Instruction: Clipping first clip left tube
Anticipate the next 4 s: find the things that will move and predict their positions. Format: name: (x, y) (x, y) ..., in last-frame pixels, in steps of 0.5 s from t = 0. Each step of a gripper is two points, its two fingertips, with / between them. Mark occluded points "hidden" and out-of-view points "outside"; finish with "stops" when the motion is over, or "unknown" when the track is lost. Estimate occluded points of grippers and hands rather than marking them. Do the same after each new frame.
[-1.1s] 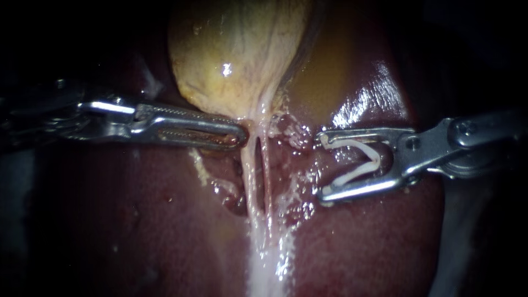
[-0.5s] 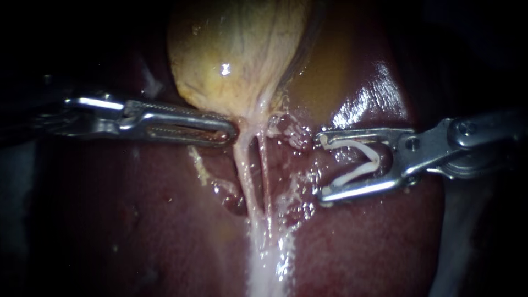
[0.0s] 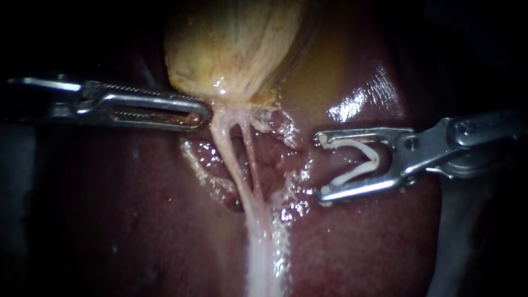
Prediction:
white surgical clip: (353, 163) (327, 168) (272, 177) (256, 193) (249, 215) (243, 221) (237, 228) (236, 225) (235, 223)
pale pink tube (cystic duct): (233, 167) (233, 167) (233, 167) (233, 169) (233, 172) (232, 175) stops
right gripper: (316, 137)/(318, 199) (291, 143)/(292, 204) (239, 156)/(238, 214) (233, 172)/(224, 226) (219, 196)/(219, 248) (212, 204)/(211, 254) (205, 222)/(205, 252) (205, 222)/(206, 243) (205, 222)/(206, 234)

